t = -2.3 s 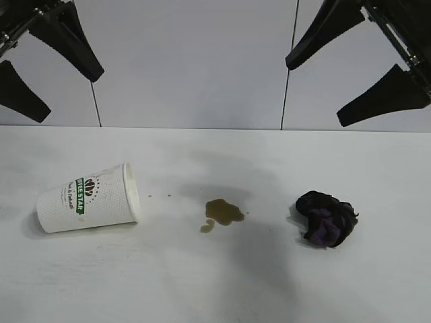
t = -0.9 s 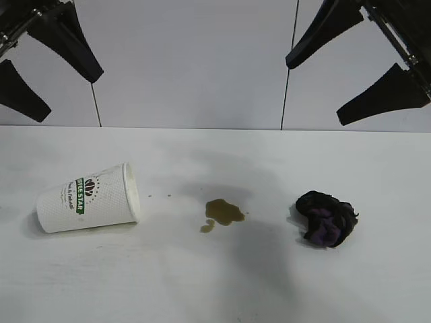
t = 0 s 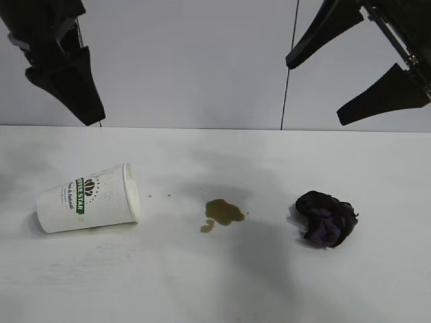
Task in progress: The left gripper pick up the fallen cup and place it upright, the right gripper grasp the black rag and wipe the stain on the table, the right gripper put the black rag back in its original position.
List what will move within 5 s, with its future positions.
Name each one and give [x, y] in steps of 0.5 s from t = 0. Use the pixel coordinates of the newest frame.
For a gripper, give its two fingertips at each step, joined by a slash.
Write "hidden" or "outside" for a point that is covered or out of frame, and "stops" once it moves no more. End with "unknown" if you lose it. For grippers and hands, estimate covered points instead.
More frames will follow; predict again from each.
white paper cup: [90, 200] [90, 200] [90, 200] [89, 200] [89, 200] [88, 200] [97, 183] [74, 102] [63, 93] [78, 139] [85, 171]
left gripper: [96, 121]/[89, 116] [101, 162]/[94, 148] [106, 204]/[100, 180] [111, 221]/[106, 194] [115, 224]/[111, 196] [116, 222]/[113, 200] [128, 199]/[122, 176] [106, 93]/[97, 82] [91, 79]/[82, 72] [99, 126]/[90, 117] [107, 163]/[96, 147]

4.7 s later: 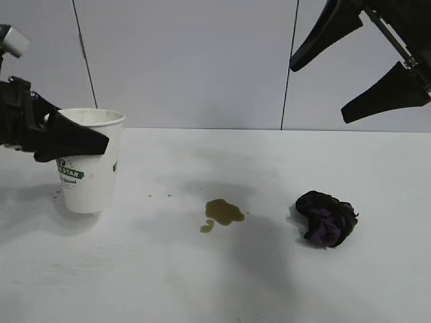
white paper cup: [88, 159] [83, 177] [77, 181] [71, 182] [69, 184] stops
left gripper: [106, 146]/[97, 136] [108, 172]/[95, 153] [99, 179]/[85, 157] [88, 183]/[72, 158] [56, 220]/[34, 194] outside outside outside outside outside outside
right gripper: [292, 66]/[343, 117] [294, 68]/[346, 118] [295, 68]/[346, 117] [295, 67]/[347, 115] [295, 67]/[347, 115] [295, 67]/[347, 115] [298, 72]/[350, 117] [303, 80]/[357, 122] [306, 84]/[361, 124] [323, 113]/[380, 143] [317, 148]/[373, 168]

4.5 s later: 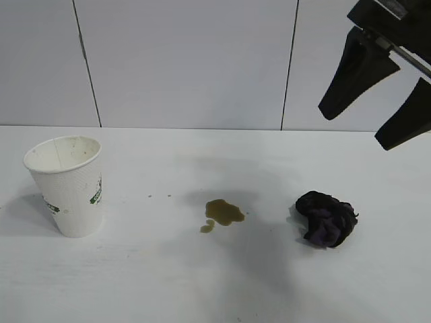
black and purple rag: [327, 218] [327, 218] [327, 218] [320, 213] [286, 188] [251, 163] [198, 199] [214, 213] [217, 203] [191, 205] [193, 208]
right gripper: [324, 114]/[381, 144] [317, 149]/[373, 169] [310, 184]/[365, 194] [299, 207]/[349, 210] [271, 187]/[304, 190] [243, 167]/[260, 170] [190, 203]/[207, 206] [205, 217]/[223, 220] [210, 207]/[227, 210] [182, 208]/[200, 211] [183, 211]/[202, 214]

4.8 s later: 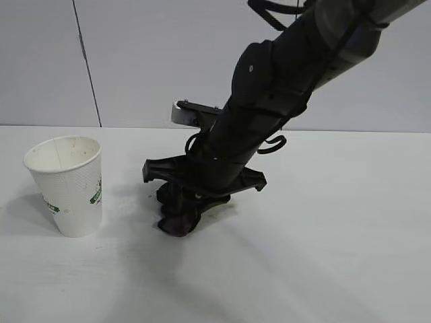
black and purple rag: [180, 208] [220, 207] [261, 206] [281, 205] [215, 207] [225, 197] [272, 203] [281, 208] stops
right gripper: [169, 211]/[188, 215] [213, 211]/[231, 213] [257, 210]/[274, 212] [278, 210]/[295, 211] [209, 212]/[227, 215] [220, 200]/[237, 203] [272, 205]/[290, 205] [266, 208]/[312, 201] [299, 165]/[357, 150] outside outside

